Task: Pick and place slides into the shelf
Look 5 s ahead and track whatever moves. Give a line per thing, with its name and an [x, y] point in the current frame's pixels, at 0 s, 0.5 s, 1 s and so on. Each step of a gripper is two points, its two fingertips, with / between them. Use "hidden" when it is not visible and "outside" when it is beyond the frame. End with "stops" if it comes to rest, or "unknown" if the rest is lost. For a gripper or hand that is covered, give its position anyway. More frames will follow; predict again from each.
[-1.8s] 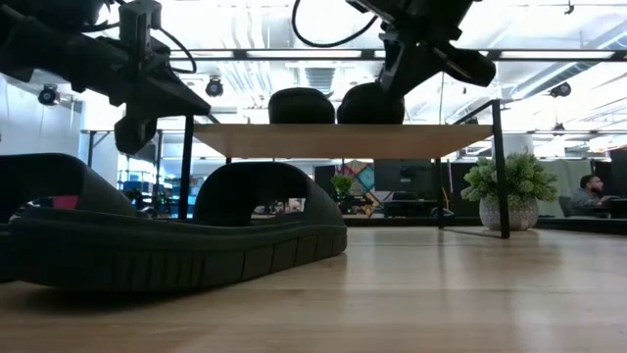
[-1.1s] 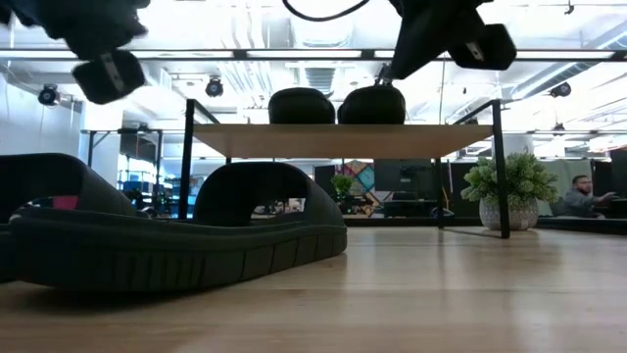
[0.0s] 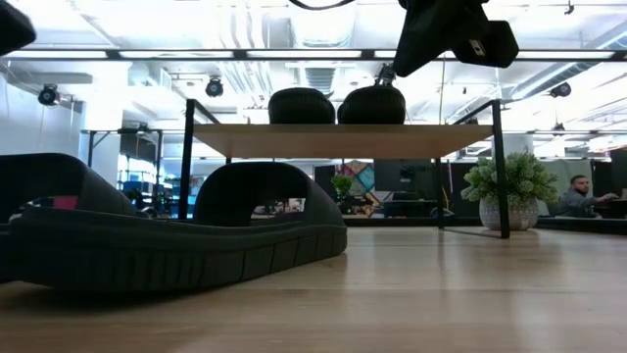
black slide sandal: [51, 218] [56, 221] [61, 224] [112, 202] [162, 181] [181, 186] [186, 187] [180, 204] [170, 224] stops
black slide sandal: [186, 233] [186, 233] [186, 233] [248, 232] [311, 232] [342, 234] [354, 234] [358, 232] stops
robot's left gripper: outside [2, 148]/outside [65, 194]/[51, 203] [141, 152]/[141, 153] [244, 152]/[244, 153] [259, 173]/[259, 173] [260, 142]/[259, 145] [199, 73]/[184, 47] [20, 79]/[4, 69] outside outside
robot's right gripper: [400, 73]/[401, 73] [409, 68]/[410, 69] [418, 61]/[419, 61] [429, 51]/[429, 52] [451, 36]/[452, 37] [478, 46]/[478, 47] [477, 45]/[478, 46] [477, 9]/[478, 10] [394, 20]/[395, 22] [293, 126]/[296, 129] [423, 229]/[426, 230]

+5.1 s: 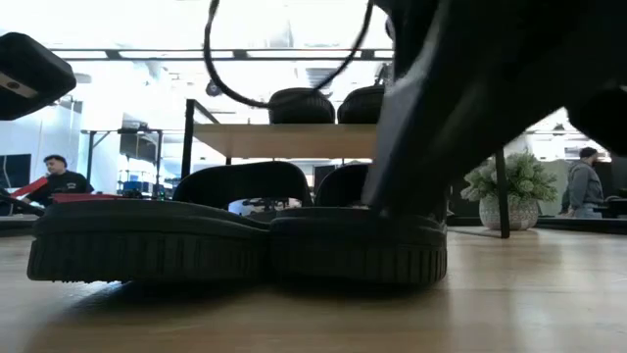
black slide sandal: [168, 227] [168, 227] [180, 227] [201, 226] [205, 224] [195, 221] [178, 221] [177, 221] [196, 220] [241, 220] [287, 219]
black slide sandal: [359, 229] [365, 227] [361, 222] [358, 219] [358, 219] [358, 219] [360, 219] [360, 219] [368, 219] [389, 219] [410, 219]
robot's left gripper: outside outside outside outside [41, 233]/[41, 233] [234, 198]/[234, 198] [177, 207]/[177, 207] [187, 190]/[187, 190] [162, 230]/[162, 230] [208, 237]/[208, 237] [243, 223]/[243, 223]
robot's right gripper: [390, 206]/[392, 208] [399, 276]/[401, 277] [386, 244]/[388, 244] [432, 189]/[433, 189] outside outside outside outside outside stops

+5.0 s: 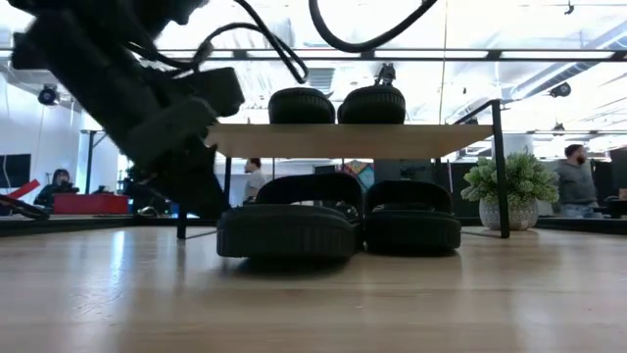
black slide sandal: [290, 219] [290, 219] [290, 219] [291, 219] [292, 219] [293, 219] [293, 219] [301, 218] [317, 218] stops
black slide sandal: [411, 219] [411, 219] [410, 219] [415, 221] [425, 222] [435, 223] stops
robot's left gripper: [239, 224]/[239, 224] [247, 159]/[247, 158] [244, 127]/[244, 126] [271, 153]/[271, 153] [298, 173]/[298, 173] [310, 180]/[311, 180] [284, 177]/[284, 177] [308, 216]/[308, 216] [308, 201]/[308, 201] [236, 176]/[236, 176] [231, 160]/[231, 160]
robot's right gripper: outside [531, 180]/[532, 180] [448, 215]/[448, 215] [419, 184]/[420, 185] [422, 233]/[423, 233] [482, 236]/[483, 237] [467, 163]/[468, 163] [519, 149]/[520, 150] [564, 185]/[565, 186] [483, 265]/[484, 265] [448, 256]/[449, 257]

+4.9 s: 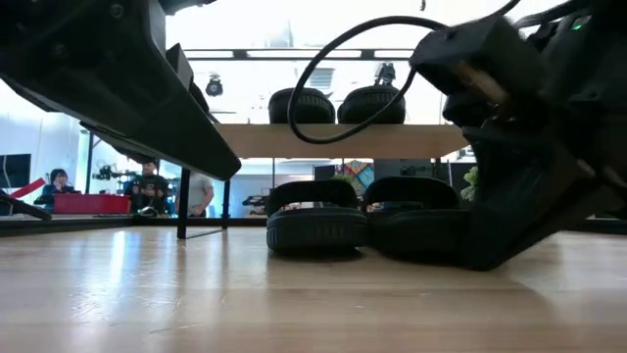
black slide sandal: [436, 221] [422, 219] [407, 217] [399, 216] [399, 216] [399, 216] [399, 216] [399, 216] [397, 216] [391, 216] [386, 216]
robot's left gripper: [230, 160]/[230, 160] [232, 161]/[232, 161] [257, 183]/[257, 183] [319, 207]/[319, 207] [337, 221]/[337, 221] [302, 238]/[302, 238] [286, 199]/[286, 199] [199, 90]/[199, 90] [181, 46]/[181, 46] stops
robot's right gripper: [460, 270]/[461, 271] [427, 237]/[428, 238] [439, 168]/[440, 169] [536, 28]/[537, 29] outside outside [623, 29]/[624, 30] [521, 164]/[522, 164] [430, 219]/[431, 220] [391, 220]/[392, 220] [375, 204]/[376, 204]

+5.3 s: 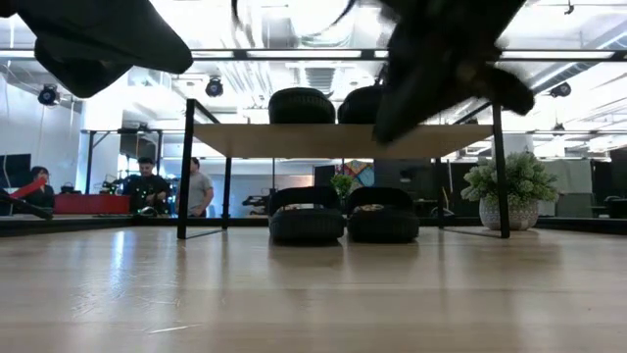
robot's left gripper: [184, 57]/[184, 57] [269, 159]/[269, 159] [305, 179]/[305, 179] [318, 195]/[318, 195] [319, 217]/[319, 217] [313, 219]/[313, 219] [323, 177]/[323, 177] [224, 63]/[224, 63] [182, 57]/[182, 57] [177, 71]/[177, 70] [180, 72]/[180, 72]
robot's right gripper: [380, 143]/[381, 143] outside/[512, 1] [529, 10]/[530, 11] [533, 18]/[534, 19] [536, 23]/[536, 24] [541, 33]/[542, 33] [539, 43]/[540, 44] [413, 144]/[414, 145] [391, 210]/[392, 210] [387, 222]/[388, 222] [382, 214]/[382, 214]

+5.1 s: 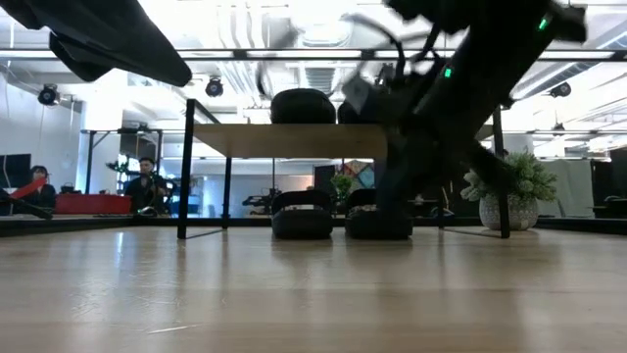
black slide sandal: [371, 105] [371, 105] [371, 105] [376, 105] [384, 106] stops
robot's left gripper: [185, 74]/[185, 74] outside outside [271, 19]/[271, 19] [221, 19]/[221, 19] [182, 58]/[182, 58] [144, 78]/[144, 77] [147, 56]/[147, 56] [152, 70]/[152, 70] [155, 75]/[155, 75] [148, 73]/[148, 73]
robot's right gripper: [379, 207]/[379, 207] [411, 15]/[411, 16] outside [393, 80]/[393, 80] [440, 43]/[440, 44] [493, 57]/[493, 57] [531, 82]/[531, 83] [519, 78]/[519, 78] [516, 46]/[516, 47] [501, 53]/[501, 53] [498, 61]/[498, 62]

